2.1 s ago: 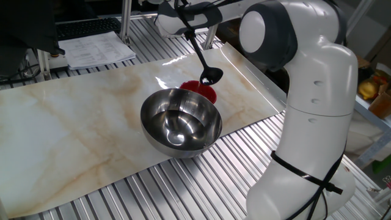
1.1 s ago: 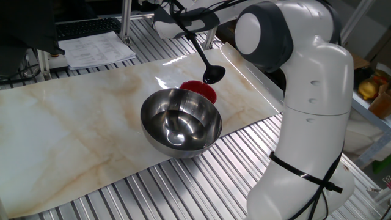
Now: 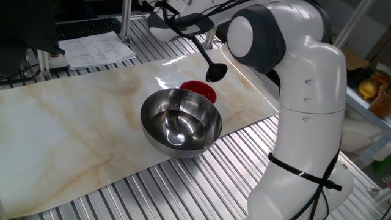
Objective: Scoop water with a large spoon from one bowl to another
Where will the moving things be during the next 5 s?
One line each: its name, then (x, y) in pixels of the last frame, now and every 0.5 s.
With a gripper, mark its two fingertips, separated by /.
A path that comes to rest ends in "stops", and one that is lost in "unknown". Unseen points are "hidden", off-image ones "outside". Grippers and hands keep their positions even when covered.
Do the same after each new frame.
black ladle: (206, 58) (206, 59) (204, 60) (202, 61) (200, 62) (196, 63) (193, 65) (189, 66) (186, 68) (181, 72) (179, 77)
gripper: (194, 35)/(191, 37) (194, 36)/(190, 38) (193, 37)/(189, 39) (192, 38)/(188, 40) (191, 39)/(187, 41) (189, 40)/(185, 42) (187, 41)/(183, 42) (184, 41)/(180, 41) (182, 42)/(178, 42) (179, 45)/(175, 45) (178, 52)/(173, 52)

